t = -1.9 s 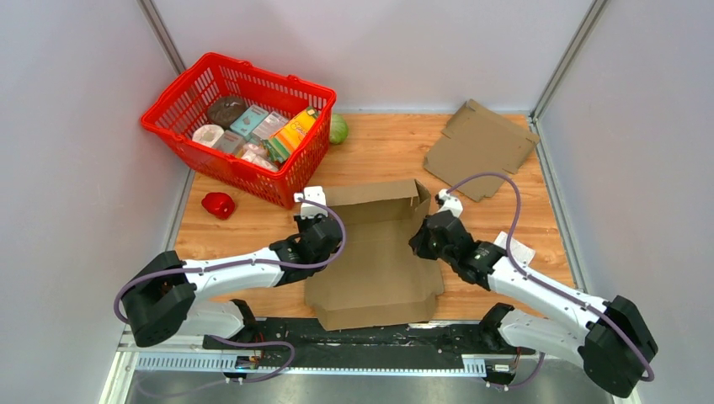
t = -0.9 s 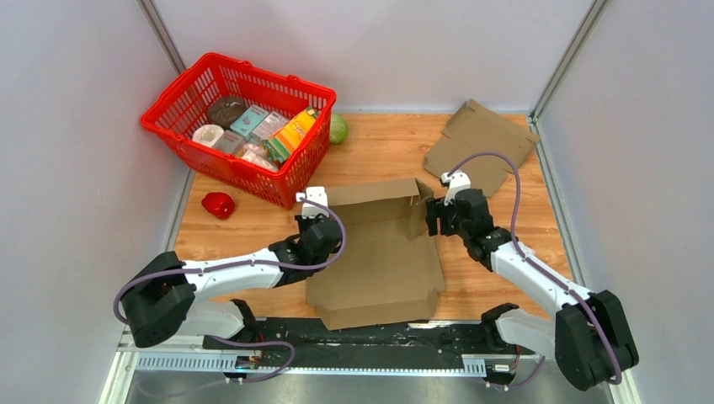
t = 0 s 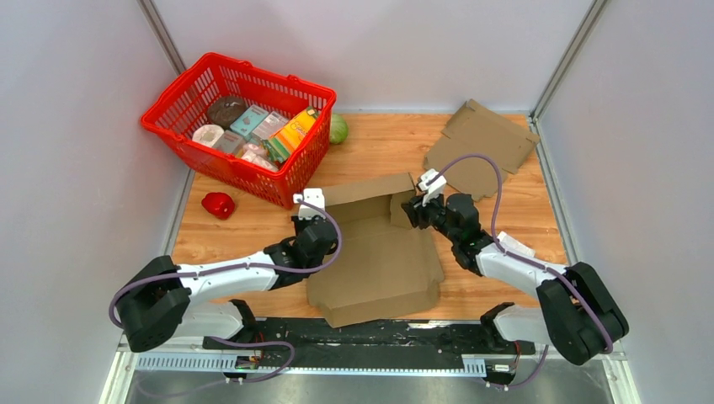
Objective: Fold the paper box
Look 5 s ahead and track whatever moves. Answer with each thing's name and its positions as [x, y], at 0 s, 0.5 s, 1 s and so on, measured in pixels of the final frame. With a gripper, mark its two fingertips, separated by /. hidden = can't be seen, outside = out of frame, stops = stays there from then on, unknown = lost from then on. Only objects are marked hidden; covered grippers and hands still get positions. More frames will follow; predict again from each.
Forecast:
brown cardboard box: [373, 250] [372, 250] [366, 252] [366, 253] [367, 254] [363, 255] [361, 251] [361, 246] [360, 244] [362, 236] [369, 233]
robot's left gripper: [314, 215]/[314, 215] [312, 216]/[312, 216] [309, 216]/[309, 216] [309, 218]/[309, 218] [310, 218]/[310, 218] [298, 239]/[319, 246] [360, 269]/[372, 294] [396, 299]/[395, 328] [395, 298]/[395, 298] [394, 290]/[394, 290] [417, 227]/[417, 227]
robot's right gripper: [402, 204]/[412, 197] [403, 192]/[403, 192] [397, 195]/[410, 195] [400, 229]/[430, 227] [415, 249]/[430, 256] [415, 257]/[415, 257] [414, 254]/[414, 254] [416, 253]/[416, 253] [416, 252]/[416, 252] [443, 204]/[463, 217] [458, 219]/[483, 229]

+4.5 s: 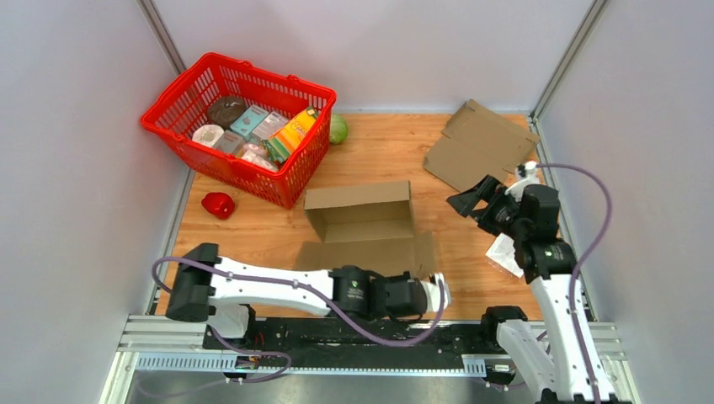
brown cardboard box: [363, 235] [369, 233] [373, 233] [367, 242] [375, 245] [375, 240] [371, 241] [367, 242] [369, 244] [371, 242] [370, 238]
robot's left gripper: [394, 286]/[394, 286] [417, 222]/[417, 222] [378, 179]/[378, 179] [358, 171]/[358, 171] [350, 179]/[350, 179] [330, 196]/[342, 175] [301, 203]/[324, 211] [301, 201]/[321, 210] [315, 202]/[323, 206] [316, 210]/[316, 210] [315, 205]/[315, 205]
robot's right gripper: [449, 199]/[470, 212] [457, 224]/[482, 233] [450, 249]/[476, 244] [423, 248]/[448, 229] [431, 219]/[457, 211] [433, 213]/[445, 209] [426, 207]/[431, 204] [419, 207]/[431, 202] [426, 217]/[439, 213] [424, 211]/[425, 211] [421, 208]/[421, 208]

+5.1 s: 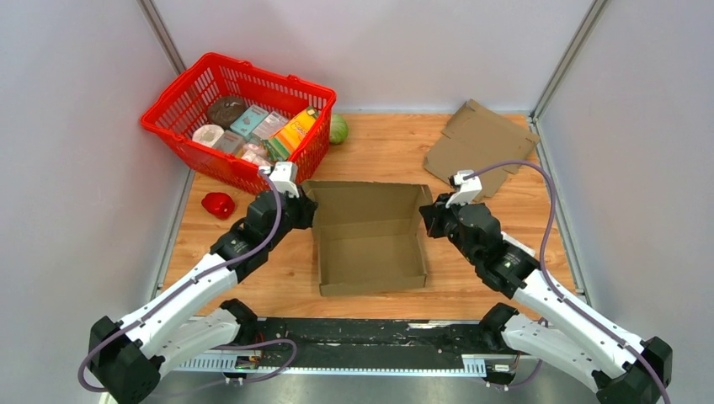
brown cardboard box: [369, 237] [371, 237] [373, 238] [371, 241] [370, 246] [371, 248] [369, 250] [368, 253] stops
robot's left gripper: [316, 202]/[316, 202] [318, 200]/[321, 200] [321, 204]/[332, 203] [324, 219]/[332, 219] [324, 228]/[330, 228] [316, 243]/[330, 243] [297, 272]/[307, 275] [318, 237]/[333, 241] [315, 257]/[327, 260] [315, 252]/[329, 255] [318, 235]/[335, 236]
robot's right gripper: [421, 208]/[421, 208] [424, 209]/[424, 209] [420, 210]/[420, 210] [416, 220]/[420, 219] [412, 244]/[433, 237] [436, 224]/[464, 229] [416, 231]/[445, 240] [404, 259]/[425, 263] [409, 269]/[425, 272] [409, 267]/[421, 269] [421, 246]/[429, 250]

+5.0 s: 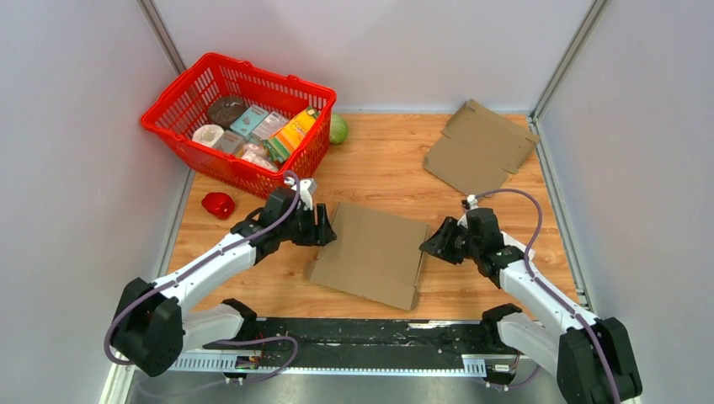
brown cardboard box: [371, 256] [377, 258] [381, 256] [383, 257] [384, 255] [390, 261] [402, 270] [401, 270] [394, 266] [392, 259] [395, 256]
robot's left gripper: [318, 235]/[335, 236] [321, 235]/[338, 236] [323, 239]/[339, 239] [336, 245]/[349, 242] [344, 240]/[351, 235] [335, 240]/[344, 234] [321, 255]/[333, 248] [336, 254]/[351, 250] [337, 244]/[353, 240] stops
robot's right gripper: [421, 246]/[429, 250] [429, 244]/[432, 247] [437, 245]/[438, 248] [437, 245]/[438, 247] [431, 239]/[442, 250] [396, 234]/[426, 221] [386, 252]/[417, 233] [446, 243]/[458, 252] [445, 236]/[448, 240] [446, 232]/[448, 235] [449, 231]/[451, 234]

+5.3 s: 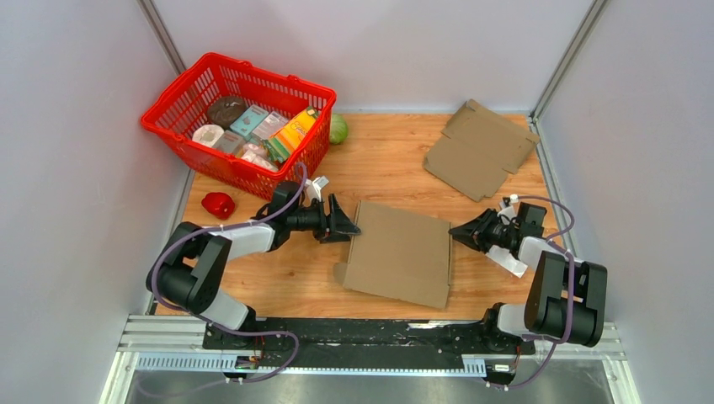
brown cardboard box: [398, 253] [409, 251] [409, 251] [409, 251] [405, 250] [394, 253] [382, 260] stops
robot's left gripper: [351, 238]/[361, 232] [360, 239]/[368, 232] [351, 236]/[363, 230] [363, 238]/[372, 229] [366, 236]/[374, 228] [345, 241]/[352, 228] [332, 260]/[339, 242] [330, 262]/[337, 244] [327, 262]/[332, 245] [323, 265]/[324, 250] [320, 257]/[323, 240]
robot's right gripper: [451, 230]/[452, 233] [456, 224]/[458, 227] [456, 224]/[457, 227] [456, 224]/[457, 226] [449, 220]/[464, 238] [379, 258]/[402, 229] [360, 295]/[372, 257] [356, 290]/[367, 256] [361, 282]/[366, 261] stops

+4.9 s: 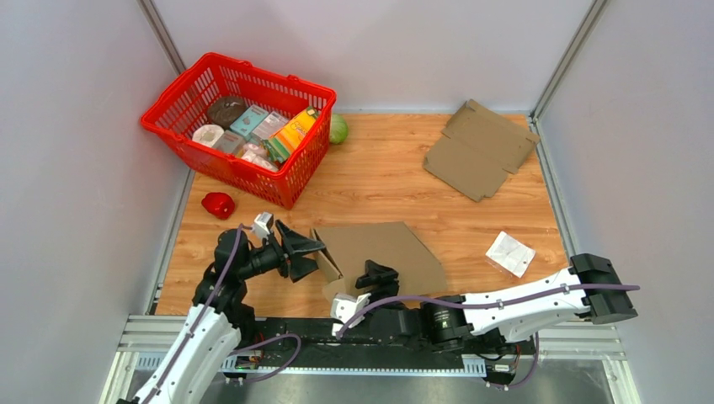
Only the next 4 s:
brown cardboard box: [379, 262] [379, 261] [385, 246] [391, 255] [386, 258] stops
robot's left gripper: [321, 260]/[323, 243] [305, 252]/[313, 233] [282, 237]/[298, 228] [287, 248]/[302, 245] [297, 242]/[309, 244] [311, 234]/[324, 242] [315, 229]/[326, 236] [323, 229]/[324, 229] [312, 229]/[323, 234]
robot's right gripper: [362, 286]/[368, 264] [365, 282]/[372, 262] [375, 264]/[384, 241] [362, 267]/[367, 244] [358, 265]/[367, 234] [371, 263]/[383, 230] [373, 260]/[385, 229] stops

